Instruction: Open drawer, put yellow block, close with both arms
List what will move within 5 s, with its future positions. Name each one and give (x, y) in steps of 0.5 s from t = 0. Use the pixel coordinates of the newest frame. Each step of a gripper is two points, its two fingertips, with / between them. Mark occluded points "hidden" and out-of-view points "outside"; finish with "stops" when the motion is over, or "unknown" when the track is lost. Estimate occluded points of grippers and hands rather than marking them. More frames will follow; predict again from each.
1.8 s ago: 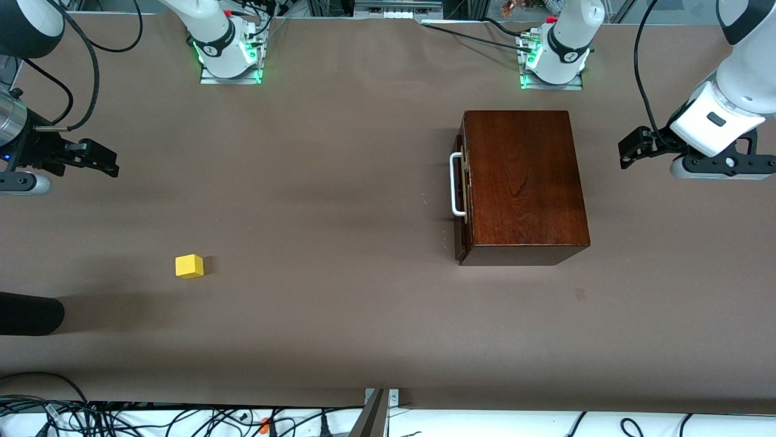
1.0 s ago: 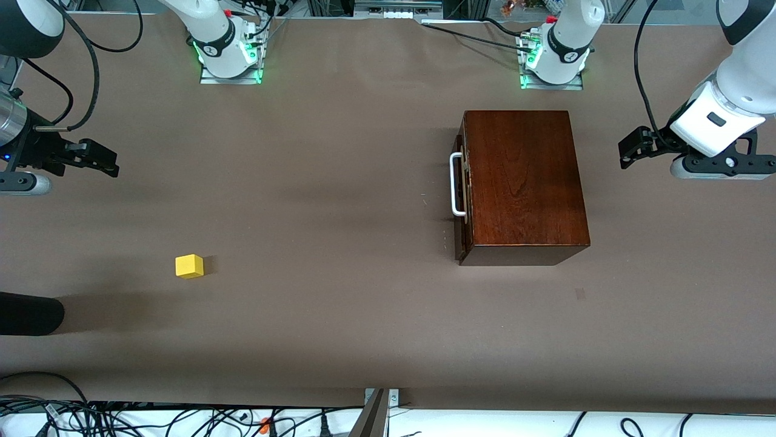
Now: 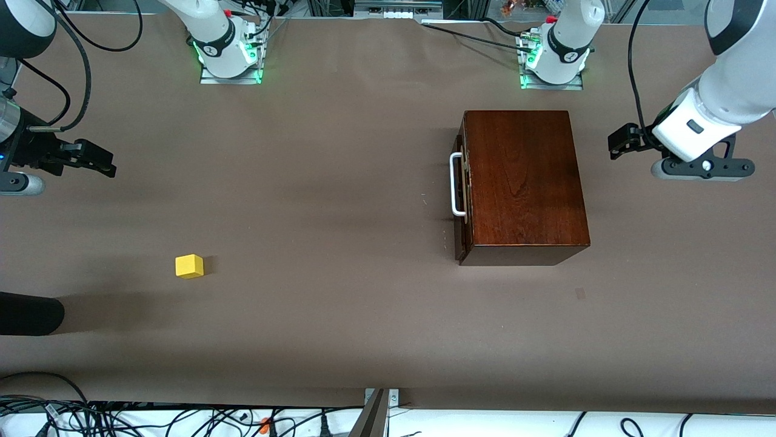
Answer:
wooden drawer with white handle: (513, 186) (513, 186) (513, 186) (513, 186) (513, 186) (513, 186) (513, 186) (512, 186) (508, 186) (494, 186) (486, 186)
robot's left gripper: (614, 154)/(662, 156) (599, 149)/(646, 152) (514, 151)/(559, 157) (439, 165)/(478, 169) (429, 173)/(465, 175) (428, 175)/(463, 177) (428, 176)/(461, 179) (423, 179)/(456, 181) (419, 180)/(452, 181) (401, 183)/(434, 182) (393, 183)/(426, 183)

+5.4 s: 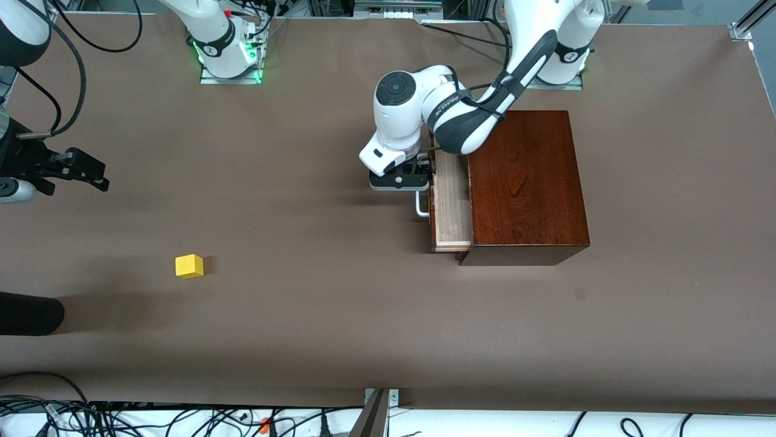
yellow block: (189, 266) (189, 266) (189, 266) (189, 266) (189, 266) (189, 266) (189, 266) (189, 266) (199, 268) (209, 269) (284, 235)
robot's left gripper: (384, 183)/(418, 183) (382, 185)/(416, 185) (421, 166)/(462, 165) (526, 171)/(575, 173) (607, 171)/(656, 178) (624, 158)/(673, 163) stops
robot's right gripper: (55, 190)/(104, 186) (59, 193)/(108, 189) (62, 196)/(111, 190) (84, 207)/(130, 200) (111, 228)/(152, 223) (155, 251)/(190, 247) (171, 259)/(204, 255) (175, 260)/(202, 256) (176, 261)/(196, 258) (197, 266)/(216, 260) (250, 245)/(270, 233)

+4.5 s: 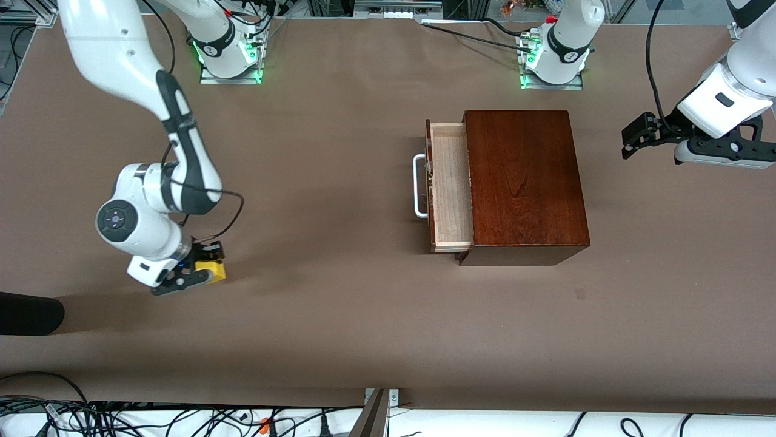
yellow block: (210, 269) (290, 232) (370, 195) (401, 182) (433, 169) (451, 162) (449, 165) stops
robot's left gripper: (625, 155)/(674, 160) (626, 155)/(675, 160) (626, 155)/(675, 160) (626, 155)/(675, 160) (626, 154)/(675, 160) (626, 154)/(675, 160) (626, 154)/(675, 159) (626, 154)/(675, 159) (626, 154)/(675, 159) (626, 153)/(674, 159) (566, 132)/(609, 147)
robot's right gripper: (200, 266)/(219, 260) (256, 241)/(276, 229) (353, 195)/(368, 177) (420, 157)/(429, 138) (441, 161)/(446, 142) (442, 171)/(445, 153) (437, 176)/(439, 159) (437, 178)/(439, 152) (422, 157)/(431, 123) (260, 187)/(297, 149) (116, 171)/(169, 144)

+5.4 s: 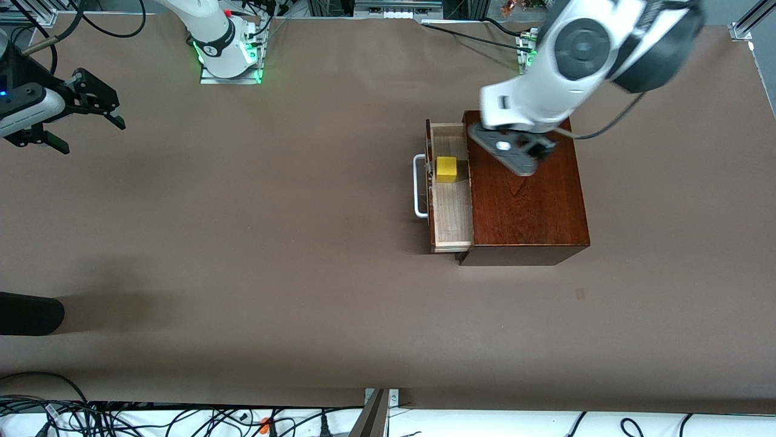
yellow block: (446, 169) (446, 169) (446, 169) (454, 169) (463, 169) hidden hidden hidden hidden hidden hidden
wooden drawer with white handle: (477, 186) (477, 186) (477, 186) (485, 186) (497, 186) (512, 186) stops
robot's left gripper: (492, 129)/(525, 155) (406, 146)/(420, 179) (394, 164)/(394, 195) (412, 166)/(410, 198) (432, 166)/(431, 199) (447, 171)/(447, 204) (448, 170)/(448, 204) (473, 141)/(490, 177) (541, 147)/(577, 179) (613, 162)/(664, 169) (635, 152)/(685, 151)
robot's right gripper: (70, 149)/(121, 127) (86, 154)/(134, 143) (85, 156)/(132, 152) (69, 157)/(120, 155) (83, 164)/(133, 160) (85, 165)/(135, 161) stops

